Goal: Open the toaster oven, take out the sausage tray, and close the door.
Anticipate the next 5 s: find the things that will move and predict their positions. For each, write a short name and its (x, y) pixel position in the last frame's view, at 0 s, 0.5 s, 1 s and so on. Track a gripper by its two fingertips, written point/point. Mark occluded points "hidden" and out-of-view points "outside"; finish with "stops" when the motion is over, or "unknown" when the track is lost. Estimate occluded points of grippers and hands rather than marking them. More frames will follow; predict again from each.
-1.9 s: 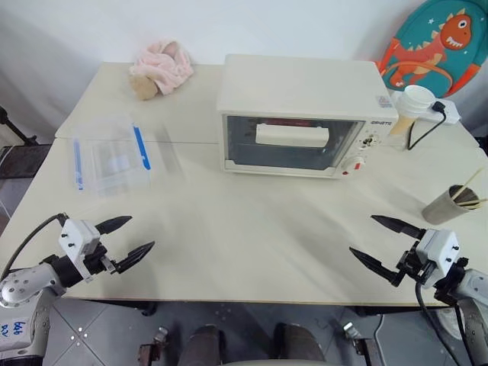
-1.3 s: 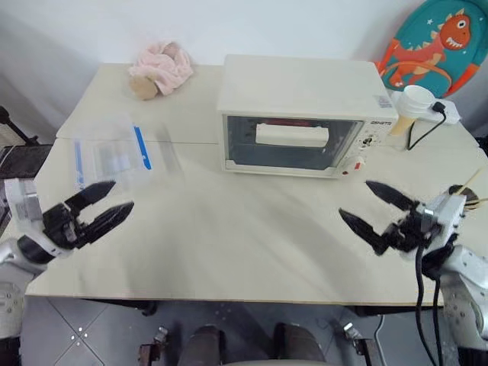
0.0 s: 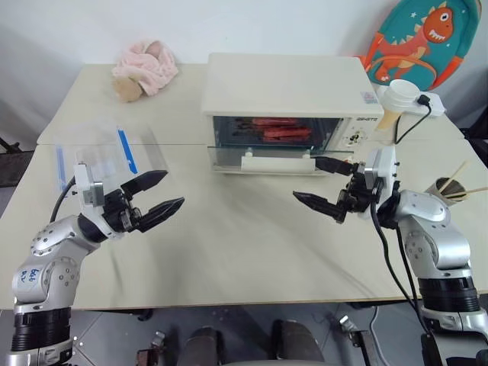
glass oven door with white handle: (277, 159) (278, 166) (280, 173) (290, 176) (281, 194) (279, 201) (273, 203) stops
metal baking tray: (271, 130) (274, 130) (277, 130) (287, 132) (282, 131) (282, 131) (275, 131) stops
shorter red sausage: (274, 121) (278, 122) (281, 122) (291, 123) (286, 123) (285, 123) (279, 122) stops
longer red sausage: (287, 133) (291, 133) (294, 134) (303, 135) (298, 135) (298, 134) (291, 134) stops
left gripper: (168, 172)/(185, 198) (197, 157)/(206, 172) (226, 142)/(228, 146) (237, 152)/(238, 156) (242, 186)/(243, 188) (222, 201)/(224, 206) (173, 183)/(190, 205) (163, 175)/(185, 199) stops
right gripper: (311, 159)/(293, 192) (312, 168)/(294, 204) (313, 178)/(294, 215) (354, 211)/(332, 246) (400, 213)/(371, 246) (338, 162)/(309, 195) (295, 128)/(287, 154) (276, 136)/(279, 146) (272, 140)/(275, 146) (270, 142)/(273, 146) (274, 139)/(277, 142)

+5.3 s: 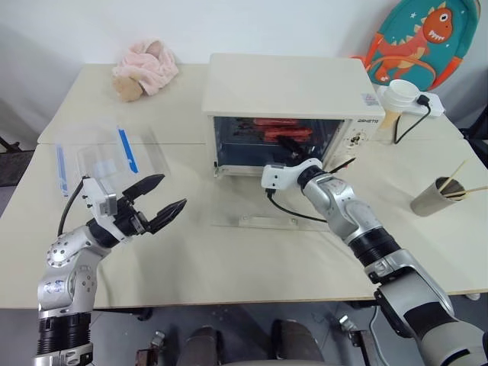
metal baking tray: (272, 130) (270, 132) (268, 135) (273, 152) (279, 168) (284, 183) (277, 189) (272, 192) (273, 191) (222, 202) (160, 200)
shorter red sausage: (276, 122) (274, 124) (272, 127) (279, 145) (287, 162) (290, 177) (283, 182) (278, 185) (279, 184) (230, 191) (167, 186)
longer red sausage: (289, 133) (287, 136) (284, 140) (293, 159) (301, 178) (306, 193) (300, 198) (296, 200) (298, 199) (250, 209) (190, 200)
left gripper: (165, 175)/(187, 200) (168, 175)/(189, 199) (171, 174)/(192, 198) (168, 177)/(188, 203) (165, 181)/(184, 208) (195, 192)/(199, 204) (226, 194)/(221, 197) (233, 192)/(229, 196) (231, 193)/(229, 196) (184, 205)/(182, 208) (129, 212)/(128, 216)
right gripper: (277, 136)/(279, 140) (275, 143)/(277, 146) (272, 148)/(274, 151) (279, 168)/(281, 173) (287, 189)/(289, 194) (293, 204)/(294, 209) (289, 210)/(291, 215) (284, 212)/(286, 220) (283, 207)/(282, 226) (316, 228)/(317, 236) (342, 233)/(344, 236)

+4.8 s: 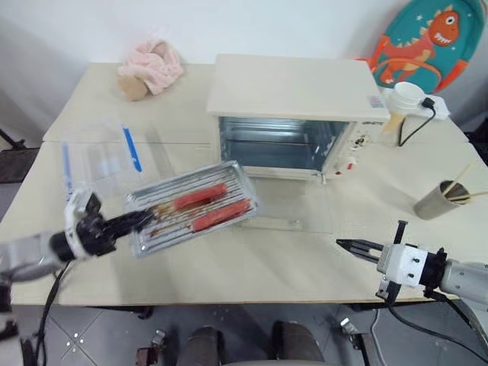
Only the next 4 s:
glass oven door with white handle: (274, 204) (275, 203) (275, 199) (283, 167) (285, 150) (287, 146) stops
metal baking tray: (192, 208) (111, 188) (123, 185) (126, 189) (156, 204) (241, 223) (266, 233) stops
shorter red sausage: (201, 196) (116, 172) (130, 172) (133, 175) (165, 190) (248, 215) (272, 228) stops
longer red sausage: (221, 215) (143, 177) (157, 178) (159, 181) (183, 201) (263, 240) (285, 253) stops
left gripper: (156, 212)/(154, 216) (87, 213)/(88, 217) (104, 208)/(105, 212) (104, 210)/(106, 214) (124, 217)/(123, 221) (202, 221)/(200, 223) (212, 222)/(212, 230) (183, 215)/(188, 233) (154, 209)/(164, 236)
right gripper: (336, 240)/(338, 242) (351, 223)/(352, 226) (326, 221)/(327, 224) (336, 178)/(337, 181) (342, 182)/(342, 185) (360, 229)/(361, 232) (367, 245)/(366, 250) (362, 244)/(361, 250) (358, 242)/(355, 251)

